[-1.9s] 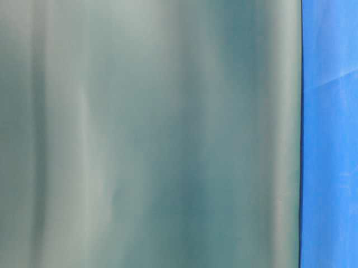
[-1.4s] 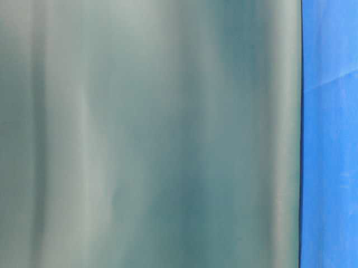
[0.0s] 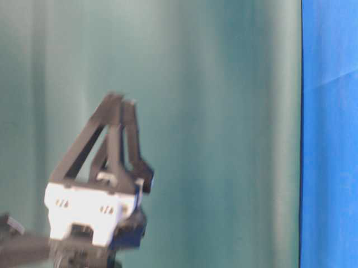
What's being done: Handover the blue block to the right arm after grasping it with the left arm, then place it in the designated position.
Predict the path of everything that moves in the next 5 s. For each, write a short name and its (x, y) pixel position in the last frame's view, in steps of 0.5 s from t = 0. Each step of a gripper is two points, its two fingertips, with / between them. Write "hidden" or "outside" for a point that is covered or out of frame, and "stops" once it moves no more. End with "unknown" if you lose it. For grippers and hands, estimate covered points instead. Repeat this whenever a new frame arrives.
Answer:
left gripper: (116, 95)/(130, 102) (143, 61)/(152, 77) (192, 63)/(193, 79) (235, 66)/(226, 82) (236, 68)/(227, 83) (238, 70)/(229, 85) (247, 69)/(233, 87) (294, 68)/(276, 88) (344, 66)/(336, 86) (357, 66)/(357, 86) (357, 69)/(357, 85)

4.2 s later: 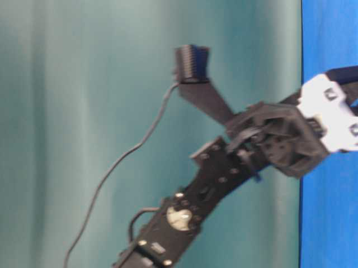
blue block: hidden hidden hidden hidden hidden hidden (199, 76) (198, 78) (197, 79) (180, 91) (153, 111)
left gripper: (357, 64)/(357, 85) (357, 67)/(357, 86) (357, 70)/(357, 84) (357, 74)/(357, 87) (337, 76)/(335, 89) (287, 76)/(283, 89) (238, 75)/(230, 90) (219, 77)/(209, 91) (218, 78)/(209, 92) (200, 88)/(193, 102) (172, 105)/(169, 119)

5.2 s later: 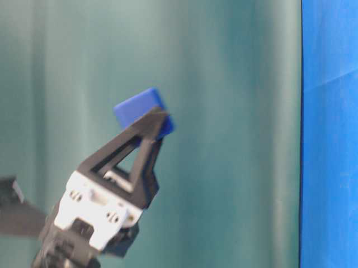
blue block: (144, 117) (131, 139) (119, 161) (114, 169) stops
left gripper: (162, 111)/(161, 125) (147, 131)/(150, 142) (132, 151)/(139, 159) (126, 159)/(135, 165) stops
right gripper: outside outside outside outside outside outside outside outside outside (73, 35)/(137, 27) (71, 104)/(136, 86)

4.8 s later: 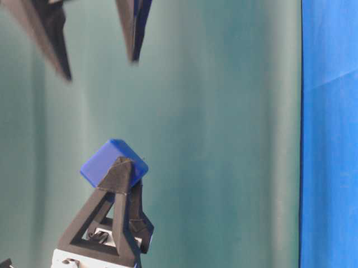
blue block: (114, 169) (114, 169) (114, 169) (114, 169) (114, 170) (115, 170) (115, 170) (114, 146) (112, 104) (113, 92) (114, 80)
left gripper: (126, 159)/(135, 165) (126, 159)/(135, 165) (126, 159)/(135, 165) (126, 159)/(134, 165) (126, 159)/(135, 165) (123, 160)/(135, 165) (118, 161)/(135, 164) (116, 168)/(134, 167) (115, 180)/(131, 174) stops
right gripper: (69, 80)/(134, 61) (72, 137)/(138, 120) (76, 194)/(143, 177) (86, 193)/(146, 175) (90, 194)/(146, 176) (91, 194)/(147, 176) (91, 194)/(147, 176) (90, 170)/(146, 152) (90, 129)/(143, 109) (92, 116)/(137, 96) (93, 104)/(129, 84)

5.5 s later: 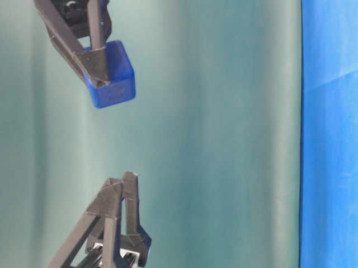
blue block: (108, 74) (109, 74) (109, 74) (109, 73) (121, 68) (165, 43) (173, 36) (175, 36) (247, 42) (339, 62) hidden
right gripper: (94, 89)/(102, 85) (103, 89)/(99, 86) (103, 89)/(99, 86) (104, 89)/(100, 86) (114, 84)/(114, 80) (153, 62)/(168, 55) (161, 58)/(177, 49) (163, 58)/(180, 50) (235, 68)/(260, 54) (328, 82)/(344, 66) (355, 97)/(357, 82)

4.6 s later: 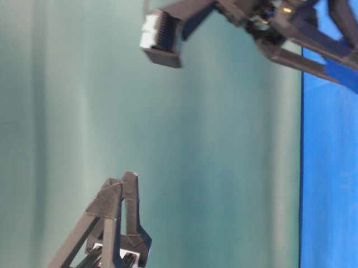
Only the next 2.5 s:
right gripper: (344, 84)/(357, 69) (357, 99)/(357, 85) (357, 100)/(357, 88) (357, 100)/(357, 89) (352, 99)/(357, 89) (282, 88)/(298, 83)

